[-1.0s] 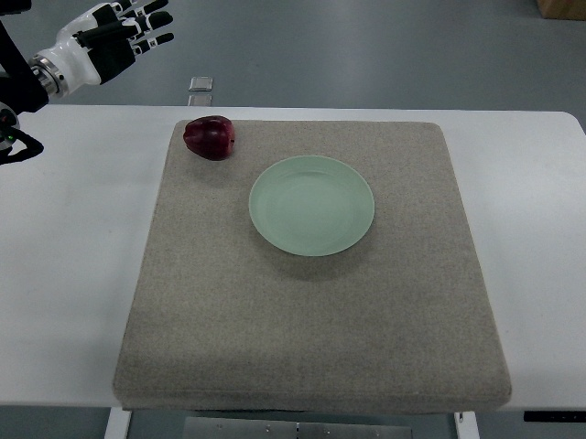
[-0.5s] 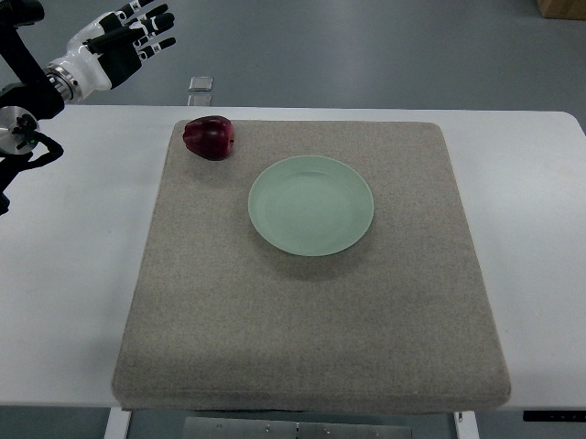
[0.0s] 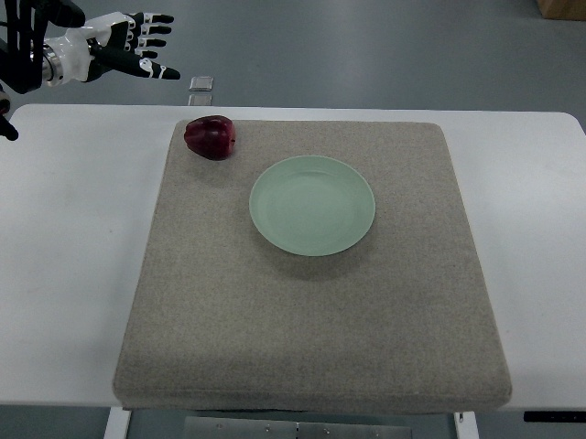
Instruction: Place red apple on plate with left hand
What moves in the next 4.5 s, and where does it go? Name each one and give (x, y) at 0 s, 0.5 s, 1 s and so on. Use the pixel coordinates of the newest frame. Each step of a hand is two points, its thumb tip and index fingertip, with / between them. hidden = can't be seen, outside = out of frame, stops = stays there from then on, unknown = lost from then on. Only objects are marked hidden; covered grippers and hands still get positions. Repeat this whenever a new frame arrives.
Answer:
red apple: (210, 137) (210, 137) (210, 137) (210, 137) (210, 141) (247, 124) (300, 171) (311, 181) (301, 185) (299, 186)
black and white robot hand: (179, 75)/(173, 18) (184, 137)/(204, 72) (209, 161)/(233, 102) (210, 166)/(233, 107) (213, 165)/(233, 124) (247, 150)/(273, 105) (294, 198)/(329, 156) (292, 204)/(340, 147) (298, 99)/(305, 30) (255, 46)/(247, 11)

